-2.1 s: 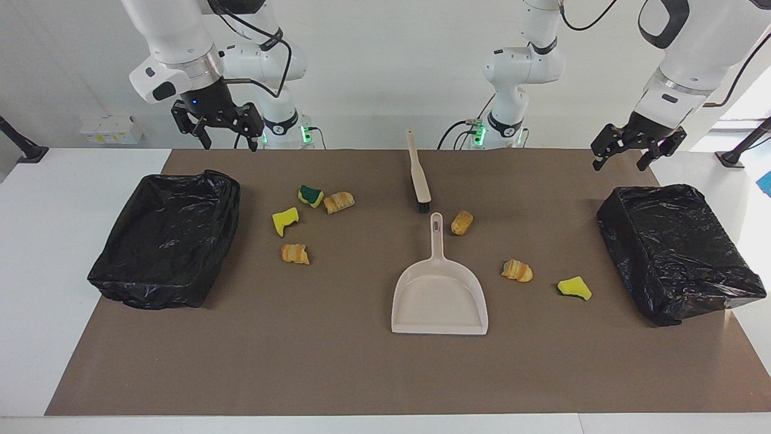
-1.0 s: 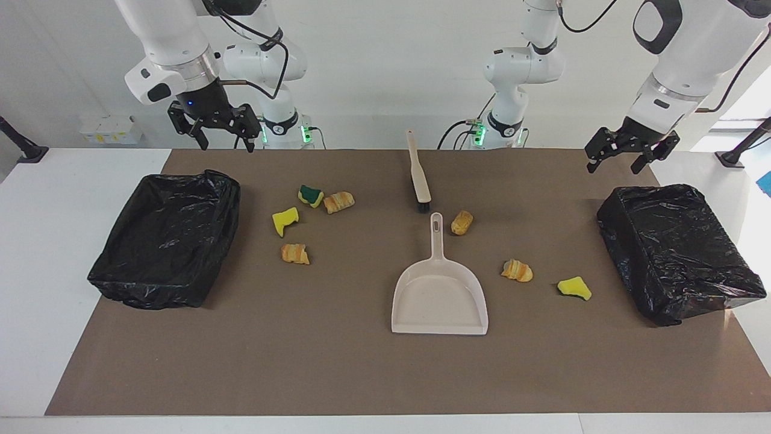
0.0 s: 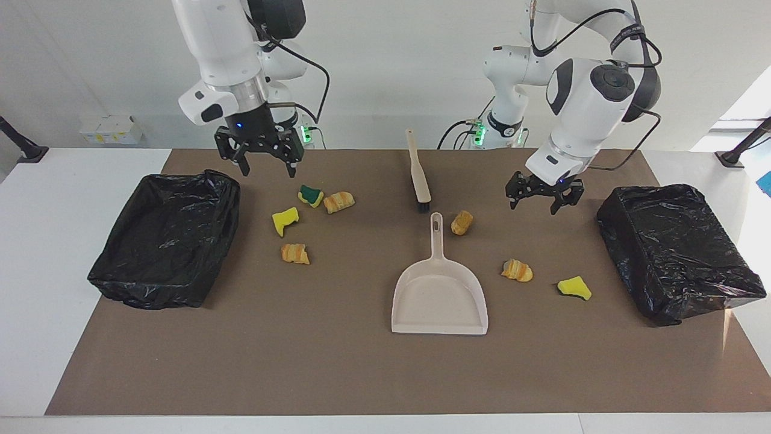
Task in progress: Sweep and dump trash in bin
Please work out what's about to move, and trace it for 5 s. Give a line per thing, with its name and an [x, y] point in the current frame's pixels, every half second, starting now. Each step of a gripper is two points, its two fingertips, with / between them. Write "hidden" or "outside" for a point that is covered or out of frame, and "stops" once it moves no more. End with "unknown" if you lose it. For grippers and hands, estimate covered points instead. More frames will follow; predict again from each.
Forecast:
beige dustpan: [440, 291] [440, 291] [440, 291] [440, 291] [440, 291] [436, 295] [420, 306] [410, 278] [398, 243] [395, 234] [404, 237]
beige hand brush: [418, 175] [418, 175] hidden hidden [418, 175] hidden hidden hidden [506, 200] [510, 203] [593, 241]
robot's left gripper: [514, 208]/[552, 212] [485, 182]/[519, 186] [432, 166]/[461, 170] [404, 161]/[431, 165] [398, 156]/[425, 159] [404, 158]/[419, 160] [412, 158]/[420, 158] [429, 155]/[437, 153] [472, 170]/[481, 169] [529, 193]/[539, 192] [581, 216]/[592, 215]
robot's right gripper: [249, 174]/[291, 176] [314, 218]/[355, 223] [389, 247]/[426, 252] [415, 238]/[449, 240] [416, 239]/[446, 238] [423, 245]/[434, 245] [400, 253]/[412, 252] [371, 232]/[382, 229] [353, 190]/[362, 185] [345, 201]/[354, 195] [359, 208]/[365, 201]

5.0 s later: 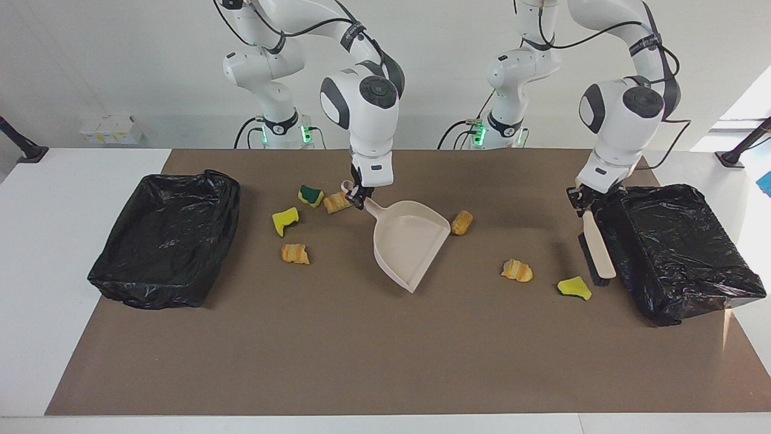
beige dustpan: [405, 237] [409, 242] [415, 242] [416, 244] [404, 241] [395, 227] [395, 228] [394, 225] [392, 223] [395, 222] [400, 222]
beige hand brush: [595, 242] [599, 269] [583, 275] [565, 276] [564, 277] [564, 278] [531, 258] [517, 241] [522, 236] [520, 228] [493, 217]
striped croissant piece: [517, 271] [517, 271] [517, 271] [517, 271] [517, 271] [514, 268] [503, 253] [488, 238] [487, 236] [487, 236] [473, 235]
yellow-green sponge piece: [575, 287] [575, 287] [565, 288] [548, 289] [535, 292] [534, 288] [508, 266] [494, 250] [494, 250] [494, 250] [479, 248]
robot's left gripper: [582, 217]/[592, 217] [592, 251]/[602, 252] [572, 253]/[582, 254] [552, 245]/[562, 246] [588, 246]/[598, 247] [563, 255]/[573, 258] [537, 233]/[546, 237] [516, 214]/[525, 216] [520, 205]/[530, 204] [503, 198]/[511, 197] [462, 194]/[470, 193]
robot's right gripper: [359, 209]/[366, 201] [365, 213]/[371, 206] [378, 213]/[383, 206] [361, 220]/[367, 212] [348, 220]/[352, 211] [351, 218]/[352, 209] [351, 217]/[353, 208] [350, 210]/[353, 201] [350, 210]/[352, 201] [354, 212]/[356, 203] [359, 215]/[360, 206]

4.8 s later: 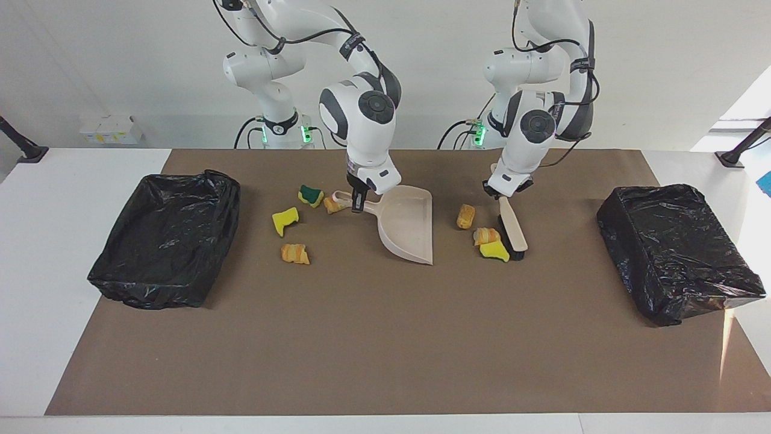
beige dustpan: [399, 221] [401, 223] [401, 223] [401, 223] [402, 224] [404, 224] [400, 224] [394, 223] [393, 222] [382, 220] [357, 217]
beige hand brush: [510, 219] [470, 214] [428, 204] [424, 202] [445, 206] [457, 208] [450, 206] [458, 210] [473, 216] [467, 214] [444, 203]
brown bread roll: [466, 216] [448, 213] [407, 205] [400, 208] [400, 209] [400, 209] [396, 208] [390, 207] [387, 206] [376, 205] [353, 202]
striped croissant piece: [487, 236] [453, 234] [442, 231] [451, 229] [449, 229] [442, 228] [426, 222] [417, 219] [416, 218] [406, 215] [385, 211]
yellow-green sponge piece: [494, 250] [459, 245] [426, 248] [419, 247] [419, 248] [419, 248] [417, 248] [412, 246] [410, 245] [401, 244] [379, 242]
robot's left gripper: [481, 198]/[489, 197] [434, 187]/[443, 186] [407, 183]/[415, 184] [433, 183]/[442, 183] [465, 188]/[473, 187] [440, 182]/[448, 182] [432, 179]/[440, 179] [453, 190]/[461, 190] [464, 195]/[472, 194] [454, 194]/[462, 193] [424, 182]/[431, 181]
robot's right gripper: [358, 214]/[359, 205] [358, 215]/[360, 206] [359, 215]/[360, 206] [359, 215]/[360, 206] [360, 216]/[361, 207] [360, 216]/[361, 207] [358, 216]/[359, 207] [350, 218]/[351, 209] [349, 217]/[350, 207] [333, 218]/[333, 208] [298, 216]/[299, 206]

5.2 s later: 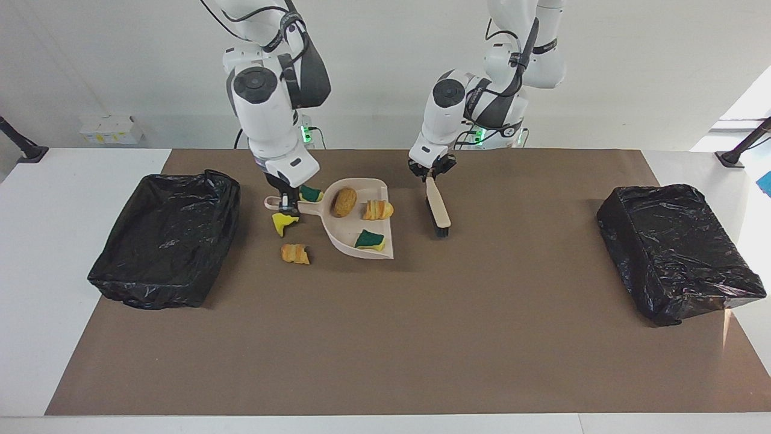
beige dustpan: [348, 216] [282, 213] [167, 207] [148, 208] [141, 203] [136, 191] [155, 199] [187, 217] [224, 238] [304, 285] [367, 295]
brown bread roll: [345, 201] [282, 197] [172, 187] [159, 189] [185, 211] [188, 216] hidden hidden hidden [189, 218] [189, 218]
striped croissant piece: [377, 210] [315, 207] [202, 205] [185, 208] [204, 216] [206, 216] hidden hidden hidden [207, 216] [207, 216]
yellow-green sponge piece: [370, 241] [299, 239] [175, 232] [153, 235] [159, 247] [166, 251] hidden hidden [177, 248] stops
robot's left gripper: [419, 177]/[427, 176] [414, 172]/[422, 171] [411, 174]/[439, 169] [448, 195]/[477, 186] [483, 216]/[517, 210] [509, 218]/[547, 214] [538, 211]/[577, 210] [536, 210]/[575, 210] [560, 206]/[600, 205] [582, 174]/[624, 175] [581, 170]/[624, 172]
robot's right gripper: [272, 213]/[274, 203] [169, 197]/[174, 187] [98, 184]/[105, 175] [78, 182]/[86, 172] [83, 175]/[90, 165] [72, 156]/[80, 146] [85, 157]/[92, 147] [136, 176]/[147, 169] [216, 198]/[229, 194] [295, 227]/[308, 226] [389, 242]/[401, 242]

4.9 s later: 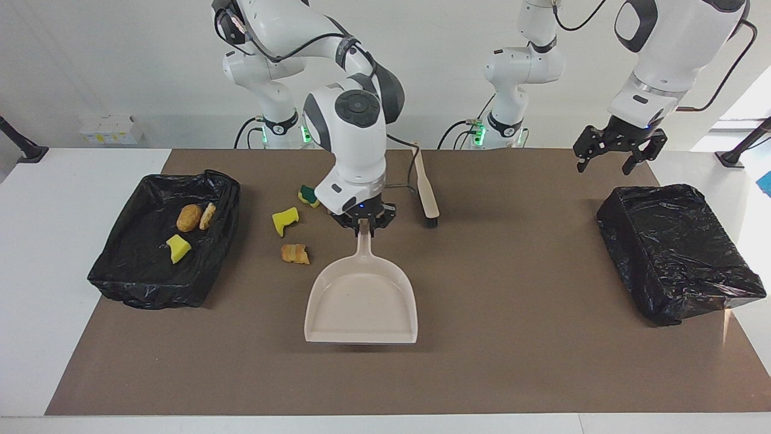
beige dustpan: [361, 295] [410, 295] [433, 294] stops
beige hand brush: [425, 188] hidden hidden hidden hidden [425, 188] [425, 188] [425, 188] [425, 188] [423, 185] [414, 173]
robot's left gripper: [582, 170]/[624, 172] [585, 169]/[627, 171] [583, 166]/[625, 168] [578, 159]/[619, 160] [578, 157]/[619, 159] [576, 163]/[618, 165] [548, 187]/[589, 193] [492, 223]/[530, 231] [436, 245]/[471, 252] [419, 229]/[452, 236] [422, 230]/[452, 236]
robot's right gripper: [381, 240]/[393, 241] [425, 244]/[437, 245] [424, 245]/[435, 245] [429, 234]/[453, 234] [428, 204]/[462, 203] [426, 166]/[458, 163] [406, 155]/[435, 153] [400, 154]/[428, 151] [403, 154]/[428, 151] [415, 154]/[423, 153] [406, 142]/[414, 141]

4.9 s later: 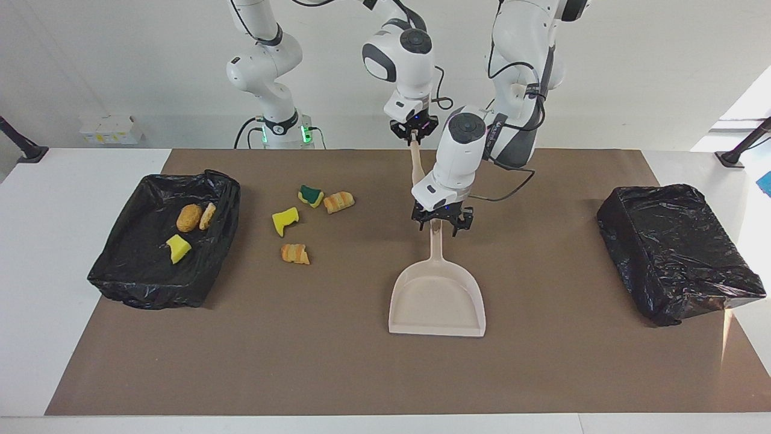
beige dustpan: [437, 292] [437, 292] [437, 292] [434, 292] [435, 295] [453, 280] [467, 248] [465, 238] [454, 237] [443, 237] [443, 237]
beige hand brush: [418, 174] [384, 167] [351, 165] [326, 163] [327, 166] [336, 180] [345, 198] [351, 206] [340, 200] [321, 199] [286, 201]
yellow-green sponge piece: [311, 195] [311, 195] [311, 195] [311, 195] [311, 195] [311, 202] [319, 224] [328, 242] [324, 239] [332, 234] [332, 234]
striped croissant piece: [339, 201] [339, 201] [339, 201] [339, 201] [339, 201] [340, 205] [349, 218] [359, 230] stops
robot's left gripper: [422, 230]/[453, 235] [424, 233]/[448, 238] [425, 233]/[447, 237] [429, 236]/[442, 238] [442, 240]/[453, 244] [487, 224]/[498, 230] [506, 198]/[516, 206] [511, 205]/[518, 214] [498, 217]/[502, 226] stops
robot's right gripper: [410, 145]/[418, 144] [371, 125]/[380, 126] [358, 131]/[366, 135] [355, 129]/[360, 135] [363, 145]/[367, 152] [375, 161]/[378, 167] [385, 177]/[390, 183] [385, 176]/[391, 181] [363, 159]/[371, 164] [336, 153]/[345, 155] [281, 155]/[290, 155]

